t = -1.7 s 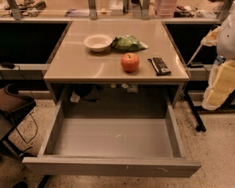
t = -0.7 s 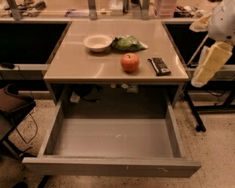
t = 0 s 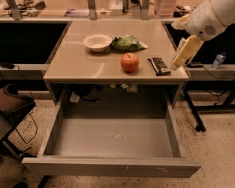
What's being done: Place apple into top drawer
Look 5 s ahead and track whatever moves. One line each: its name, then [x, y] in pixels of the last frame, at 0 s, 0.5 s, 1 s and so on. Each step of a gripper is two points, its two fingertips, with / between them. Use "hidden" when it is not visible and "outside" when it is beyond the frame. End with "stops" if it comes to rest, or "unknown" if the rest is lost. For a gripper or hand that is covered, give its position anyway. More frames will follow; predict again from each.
robot gripper with yellow fingers: [172, 68]/[172, 25] [169, 66]/[171, 25] [158, 56]/[168, 17] [148, 47]/[163, 9] [146, 48]/[161, 12] [133, 54]/[145, 21] [129, 58]/[140, 29] [130, 62]/[141, 37] [132, 67]/[144, 44] [131, 71]/[143, 48] [126, 71]/[138, 48]

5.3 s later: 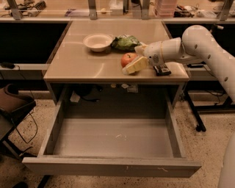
red apple: [130, 62] [130, 63] [130, 63] [132, 64] [138, 68] [142, 82] [146, 97] [146, 99] [138, 114] [133, 127] [135, 127]
robot gripper with yellow fingers: [124, 72]/[135, 49] [123, 69]/[132, 51] [122, 66]/[128, 54] [124, 67]/[130, 54] [129, 70]/[137, 56] [132, 86]/[141, 70] [134, 101]/[144, 84] [133, 103]/[144, 86] [127, 120]/[137, 102] [123, 134]/[132, 117] [125, 133]/[136, 117]

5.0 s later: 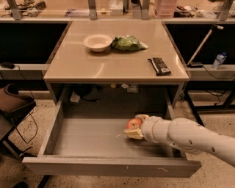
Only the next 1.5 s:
robot gripper with yellow fingers: [125, 133]/[136, 117] [125, 133]/[136, 117] [123, 134]/[140, 114] [122, 136]/[143, 112]

